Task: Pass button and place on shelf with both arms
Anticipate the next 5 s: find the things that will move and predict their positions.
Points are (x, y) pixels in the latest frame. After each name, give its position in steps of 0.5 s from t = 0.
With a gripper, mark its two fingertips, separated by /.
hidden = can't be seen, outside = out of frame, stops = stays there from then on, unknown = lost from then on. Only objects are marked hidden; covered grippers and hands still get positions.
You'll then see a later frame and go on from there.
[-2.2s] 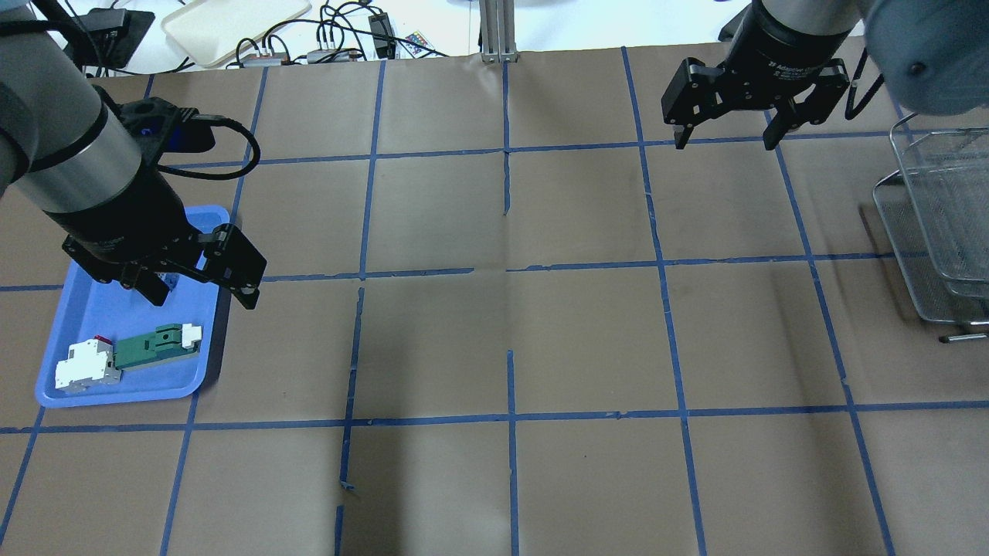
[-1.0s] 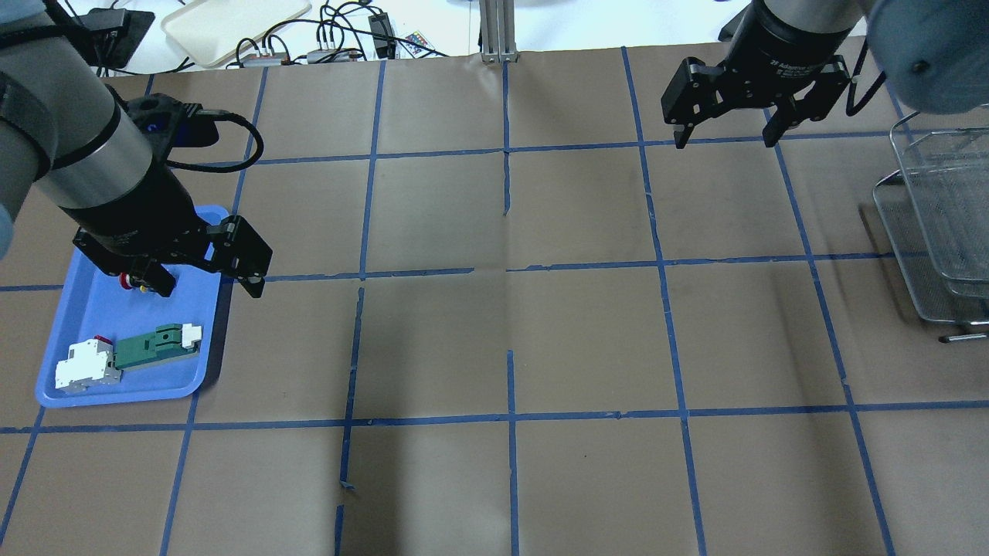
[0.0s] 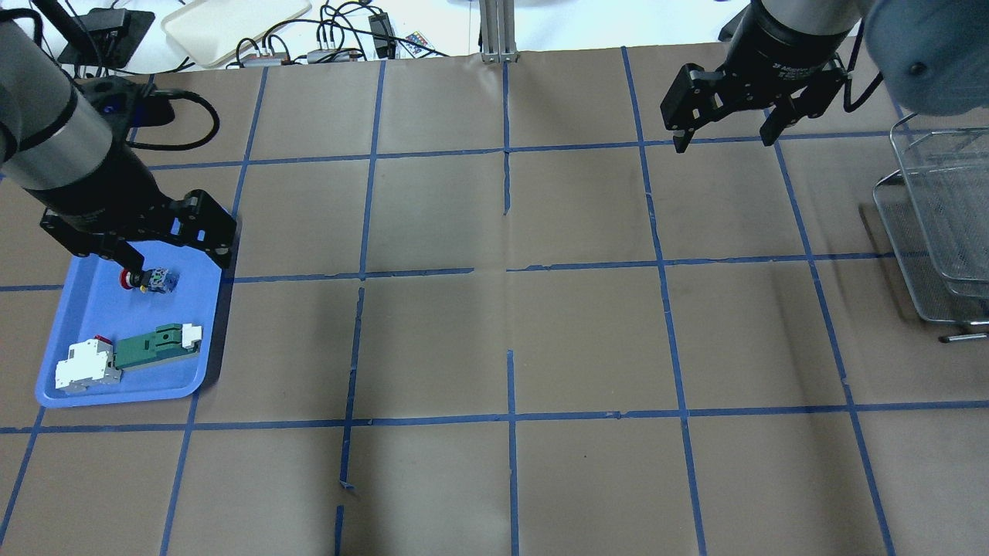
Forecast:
robot's left gripper: (143, 268)/(224, 262) (14, 274)/(90, 239) outside/(21, 241) (15, 272)/(48, 218) (71, 269)/(91, 217) (100, 281)/(112, 230) (116, 290)/(128, 241) (134, 291)/(142, 243) (139, 295)/(148, 248) (139, 293)/(147, 250) (145, 284)/(149, 263)
robot's right gripper: (682, 146)/(763, 139) (682, 148)/(762, 141) (683, 149)/(763, 142) (685, 147)/(764, 137) (685, 147)/(765, 133) (684, 155)/(761, 141) (677, 162)/(748, 143) (668, 161)/(732, 135) (665, 154)/(727, 127) stops

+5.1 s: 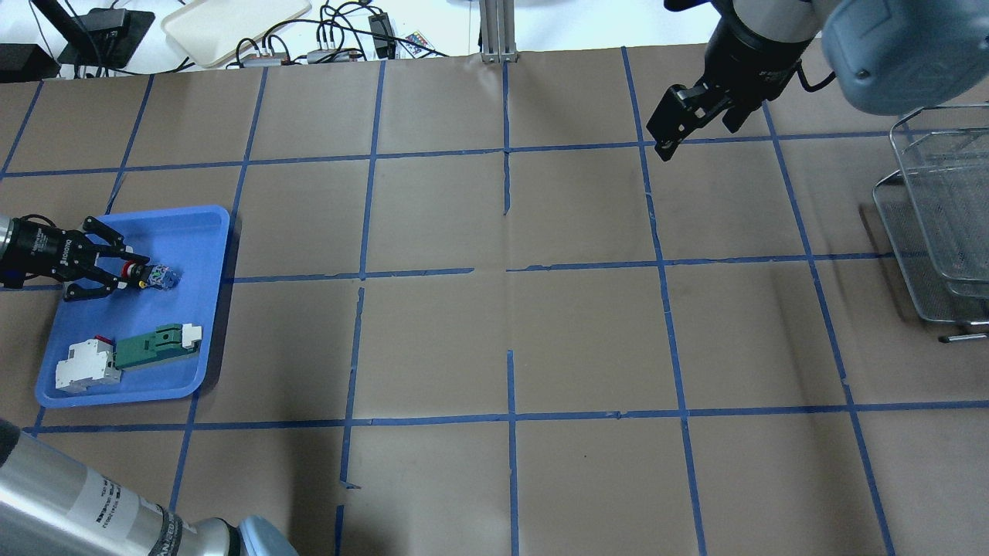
red push button: (150, 275) (144, 252) (207, 192) (336, 152) (438, 145) (526, 149) (563, 152) (573, 151) stops
robot's left gripper: (145, 284)/(149, 263) (140, 263)/(145, 242) (196, 205)/(200, 183) (327, 159)/(328, 137) (457, 153)/(454, 129) (519, 163)/(515, 138) (552, 168)/(547, 142) (562, 166)/(557, 139) stops
robot's right gripper: (665, 154)/(728, 127) (662, 149)/(725, 121) (665, 144)/(722, 106) (649, 160)/(681, 106) (649, 193)/(652, 129) (655, 207)/(638, 141) (626, 188)/(613, 124) (621, 185)/(612, 121) (602, 187)/(595, 124) (590, 189)/(584, 129) (585, 177)/(581, 141)

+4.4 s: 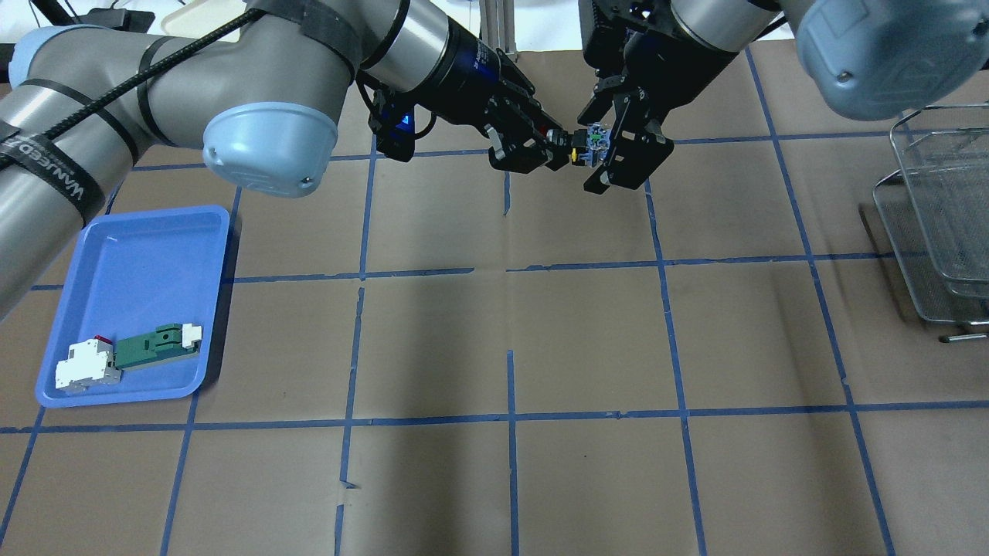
red push button: (579, 145) (579, 146) (577, 147) (575, 147) (684, 122) (820, 142) (958, 168) (975, 183) (978, 191) stops
robot's left gripper: (564, 163)/(559, 136) (565, 162)/(559, 134) (562, 161)/(556, 133) (556, 170)/(544, 107) (481, 162)/(477, 98) (298, 190)/(328, 131) (156, 212)/(229, 174) (146, 216)/(232, 197) (159, 232)/(244, 224) stops
robot's right gripper: (591, 190)/(585, 128) (585, 178)/(581, 142) (584, 175)/(581, 144) (590, 173)/(587, 142) (695, 143)/(694, 114) (859, 155)/(851, 126) outside/(982, 151) outside outside (887, 164)/(886, 101) (711, 175)/(747, 120)

